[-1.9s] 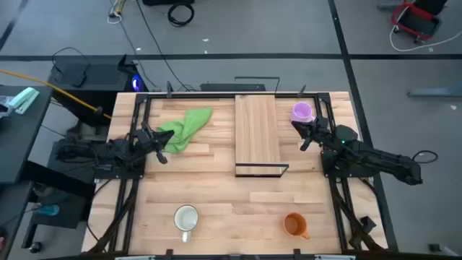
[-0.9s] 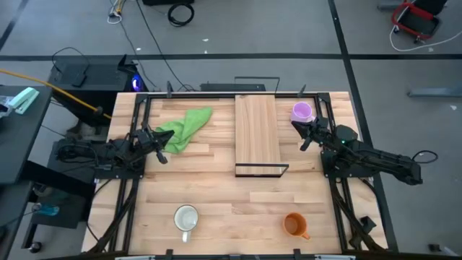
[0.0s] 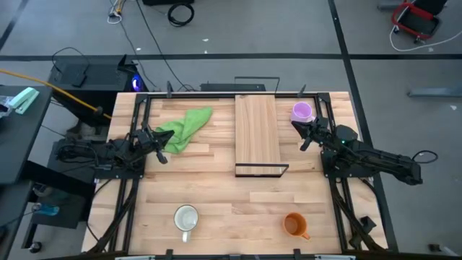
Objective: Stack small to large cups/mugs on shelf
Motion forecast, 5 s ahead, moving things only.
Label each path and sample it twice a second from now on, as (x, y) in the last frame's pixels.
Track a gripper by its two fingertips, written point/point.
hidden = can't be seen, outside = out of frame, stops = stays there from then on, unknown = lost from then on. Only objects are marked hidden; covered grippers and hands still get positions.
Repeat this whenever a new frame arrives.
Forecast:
robot's left gripper: (173, 131)/(174, 132) (173, 131)/(174, 132) (173, 131)/(174, 132) (173, 131)/(174, 132) (173, 131)/(174, 132) (173, 131)/(174, 131) (172, 130)/(173, 130) (160, 118)/(161, 119) (159, 116)/(160, 116) (169, 120)/(170, 121) (174, 117)/(175, 118)
robot's right gripper: (291, 122)/(292, 121) (292, 122)/(292, 121) (292, 122)/(292, 121) (292, 122)/(292, 121) (292, 122)/(292, 121) (294, 118)/(294, 118) (300, 112)/(301, 112) (308, 107)/(308, 107) (308, 99)/(310, 98) (317, 90)/(319, 89) (318, 93)/(321, 93)

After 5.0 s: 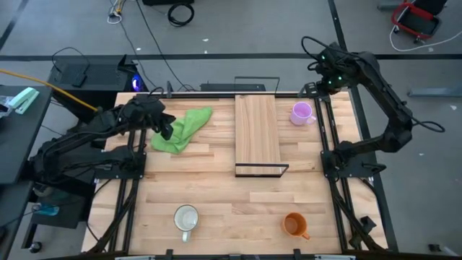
purple mug: (302, 113) (302, 113) (302, 113) (302, 113) (302, 113) (302, 113) (302, 113) (302, 113) (301, 110) (306, 98) (295, 88)
robot's right gripper: (318, 93)/(321, 93) (308, 94)/(310, 93) (296, 98)/(299, 98) (294, 108)/(298, 107) (291, 113)/(296, 113) (290, 111)/(294, 110) (290, 111)/(294, 111) (292, 111)/(293, 111) (292, 109)/(292, 109) (298, 98)/(298, 98) (287, 88)/(287, 88)

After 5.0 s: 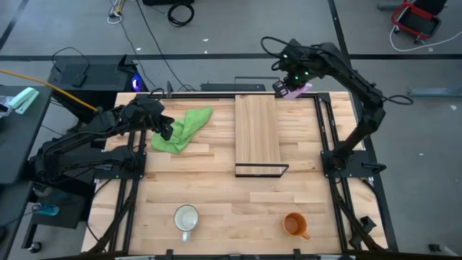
purple mug: (295, 88) (276, 89) (264, 93) (260, 99) (259, 102) stops
robot's right gripper: (287, 88)/(287, 88) (269, 90)/(269, 90) (258, 96)/(258, 96) (253, 101)/(253, 101) (253, 102)/(253, 102) (252, 102)/(253, 102) (251, 102)/(251, 102) (251, 105)/(251, 104) (248, 105)/(249, 104) (248, 105)/(250, 103) (252, 94)/(254, 93)

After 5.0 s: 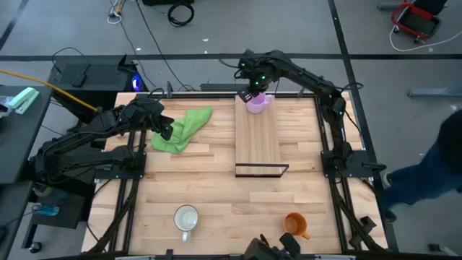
purple mug: (257, 102) (257, 102) (257, 102) (257, 103) (255, 107) (253, 111) (252, 114) stops
wooden shelf with black frame: (258, 131) (258, 131) (258, 131) (258, 132) (256, 138) (254, 143) (253, 145) stops
robot's right gripper: (252, 94)/(254, 93) (265, 72)/(265, 72) (276, 74)/(276, 74) (274, 81)/(274, 81) (270, 86)/(270, 86) (268, 91)/(268, 91) (269, 91)/(269, 91) (288, 84)/(288, 84) (294, 123)/(294, 123) (280, 141)/(280, 141) (276, 141)/(276, 141)

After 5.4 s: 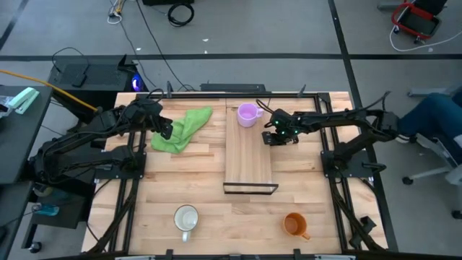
robot's left gripper: (172, 121)/(172, 121) (172, 121)/(172, 121) (172, 121)/(172, 121) (171, 121)/(172, 121) (167, 130)/(168, 130) (170, 140)/(170, 140) (170, 137)/(170, 138) (171, 136)/(172, 136) stops
robot's right gripper: (269, 145)/(269, 145) (265, 144)/(265, 144) (264, 147)/(264, 147) (263, 146)/(263, 146) (267, 145)/(267, 145) (274, 140)/(274, 140) (286, 144)/(286, 144) (321, 149)/(320, 149) (442, 91)/(440, 90) (329, 129)/(328, 129) (311, 175)/(311, 174)

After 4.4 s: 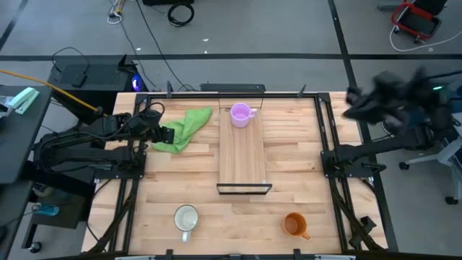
robot's right gripper: (340, 117)/(340, 117) (314, 165)/(314, 164) (313, 205)/(313, 205) (306, 213)/(306, 212) (299, 214)/(300, 210) (298, 215)/(300, 211) (300, 217)/(302, 213) (300, 218)/(302, 215) (301, 218)/(303, 214) (299, 215)/(300, 213) (299, 213)/(299, 212)

